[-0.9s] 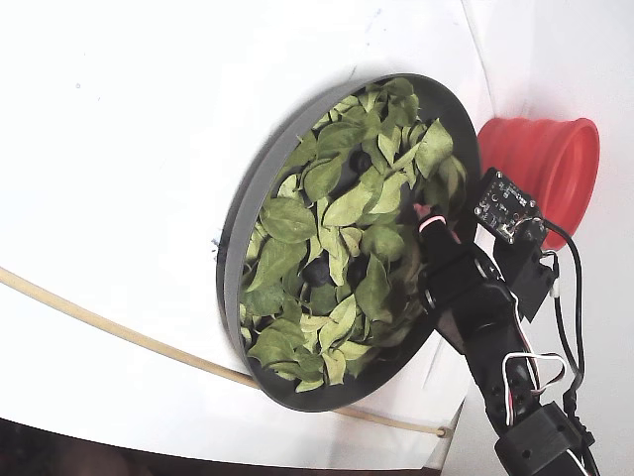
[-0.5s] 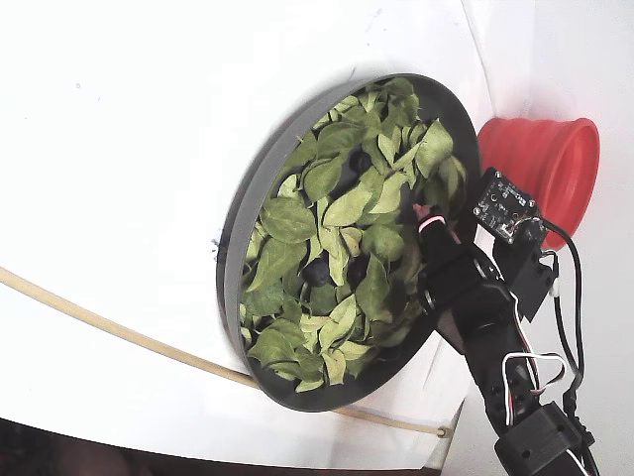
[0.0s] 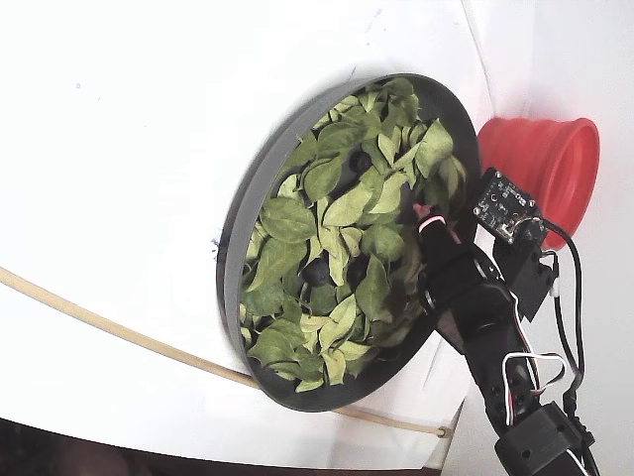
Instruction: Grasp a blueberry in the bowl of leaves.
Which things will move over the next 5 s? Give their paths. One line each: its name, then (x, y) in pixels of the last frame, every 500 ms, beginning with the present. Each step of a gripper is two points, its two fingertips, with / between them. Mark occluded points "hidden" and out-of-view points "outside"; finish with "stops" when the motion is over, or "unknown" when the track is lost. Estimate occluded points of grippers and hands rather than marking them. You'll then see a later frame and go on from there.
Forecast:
gripper: (444, 229)/(438, 220) (438, 229)/(431, 220) (443, 221)/(436, 212) (445, 212)/(438, 203) (441, 201)/(434, 192) (425, 195)/(418, 186) (411, 183)/(404, 173) (405, 174)/(398, 164) (400, 168)/(393, 157) (395, 171)/(388, 161) (387, 174)/(380, 163)

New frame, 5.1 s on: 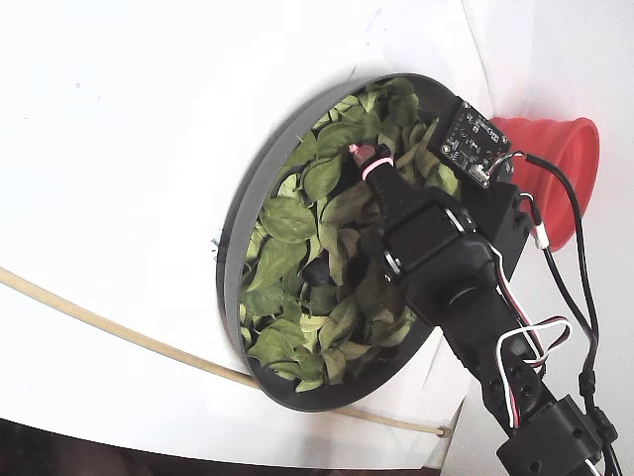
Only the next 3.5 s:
green leaf: (340, 138) (343, 136) (353, 133) (359, 132) stops
gripper: (383, 172)/(375, 161) (383, 164)/(376, 153) (371, 166)/(363, 155) (378, 163)/(371, 152) (380, 161)/(373, 150) (375, 163)/(367, 153) (369, 165)/(363, 158) (367, 166)/(365, 163)

